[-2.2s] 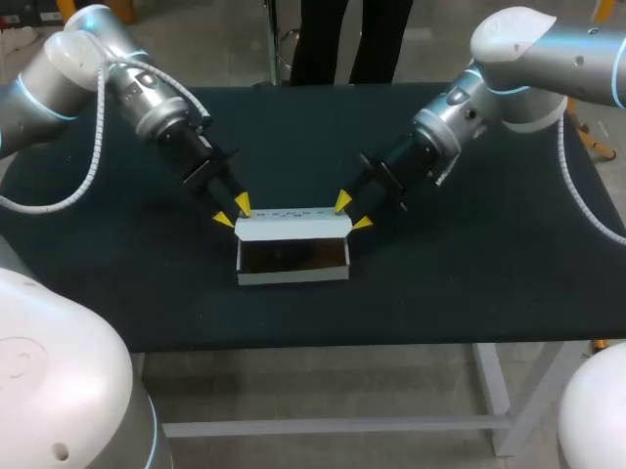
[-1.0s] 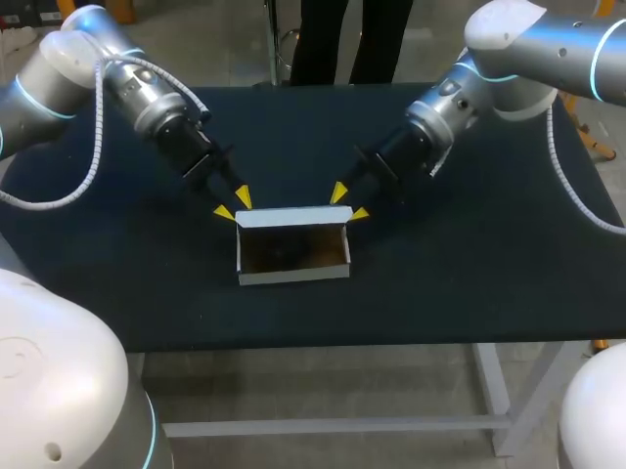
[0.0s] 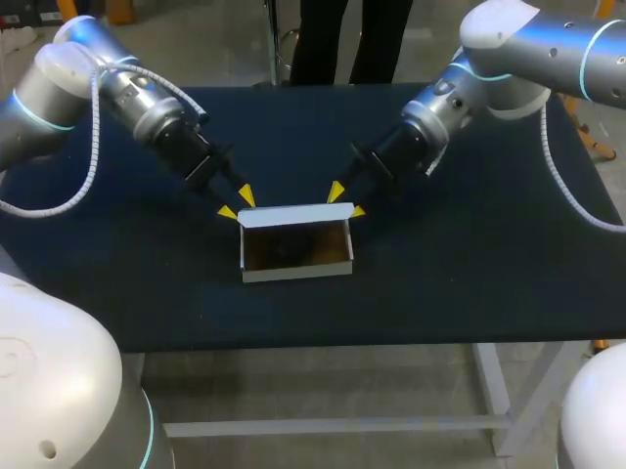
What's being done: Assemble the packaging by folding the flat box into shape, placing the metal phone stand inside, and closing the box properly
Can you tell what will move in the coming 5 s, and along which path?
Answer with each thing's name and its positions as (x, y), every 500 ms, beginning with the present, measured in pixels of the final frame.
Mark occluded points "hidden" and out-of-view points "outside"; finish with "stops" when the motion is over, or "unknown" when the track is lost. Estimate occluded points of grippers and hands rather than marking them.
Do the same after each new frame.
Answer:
robot's left gripper: (241, 208) (241, 212) (245, 205) (245, 206) (245, 207) (244, 210) (244, 215) (244, 219) (244, 223) (243, 227) (240, 229)

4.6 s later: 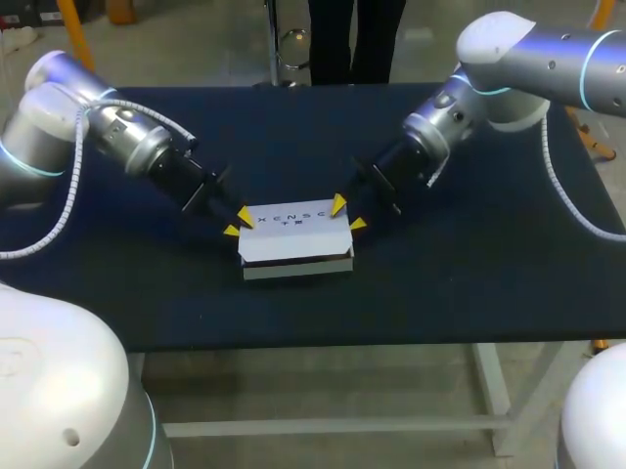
robot's left gripper: (242, 228) (240, 229) (240, 223) (228, 220) (215, 202) (227, 174) (242, 178) (245, 179) (250, 202) (255, 205) (257, 217)

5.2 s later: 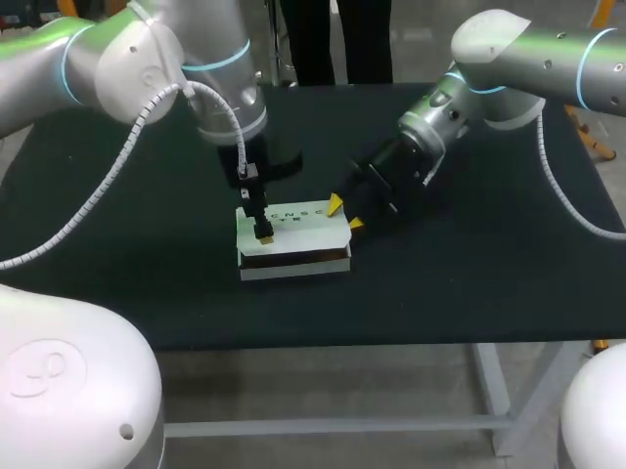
robot's left gripper: (263, 219) (268, 221) (269, 227) (271, 233) (272, 232) (274, 232) (274, 236) (272, 239) (273, 242) stops
robot's right gripper: (341, 221) (341, 221) (341, 221) (341, 221) (341, 221) (342, 221) (342, 221) (344, 221) (349, 220) (355, 215) (344, 222)

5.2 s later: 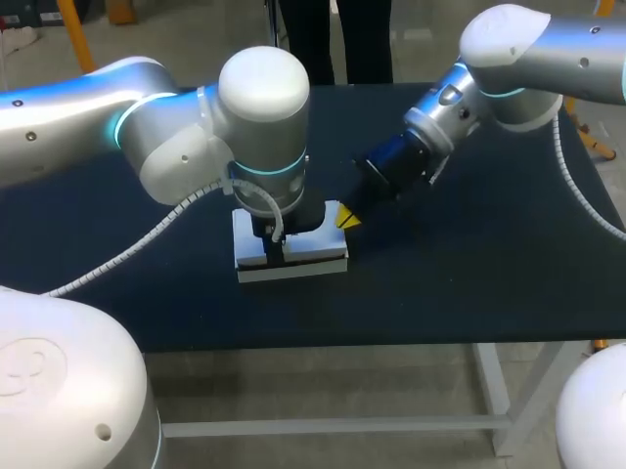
robot's left gripper: (273, 246) (273, 247) (274, 247) (272, 248) (266, 239) (246, 235) (245, 246) (247, 255) stops
robot's right gripper: (344, 225) (342, 237) (342, 240) (342, 241) (341, 241) (341, 241) (341, 242) (342, 245) (342, 248) (343, 241) (343, 248)

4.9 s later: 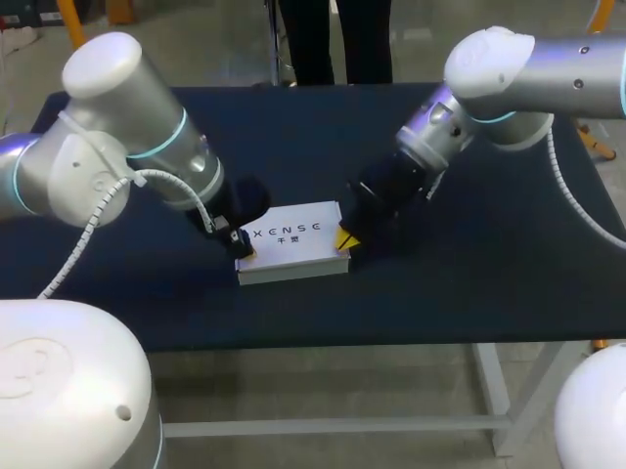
robot's left gripper: (249, 252) (250, 257) (250, 257) (252, 251) (252, 257) (257, 253) (261, 247) (260, 244) (268, 251) (276, 285) (291, 296)
robot's right gripper: (344, 246) (342, 252) (342, 253) (342, 250) (345, 255) (346, 251) (365, 214) (387, 203) (411, 205) (432, 202) (439, 207)

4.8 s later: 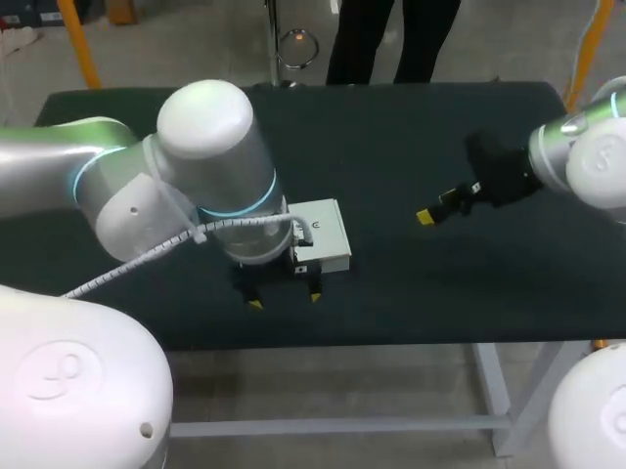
white cardboard box: (292, 242) (292, 242) (290, 232) (287, 221) (284, 207) (281, 179) (279, 153) (276, 130) (273, 118) stops
robot's left gripper: (284, 295) (298, 297) (297, 286) (294, 264) (288, 235) (284, 207) (280, 178) (277, 153) (275, 139) (274, 136) (255, 145)
robot's right gripper: (438, 207) (446, 204) (458, 192) (457, 176) stops

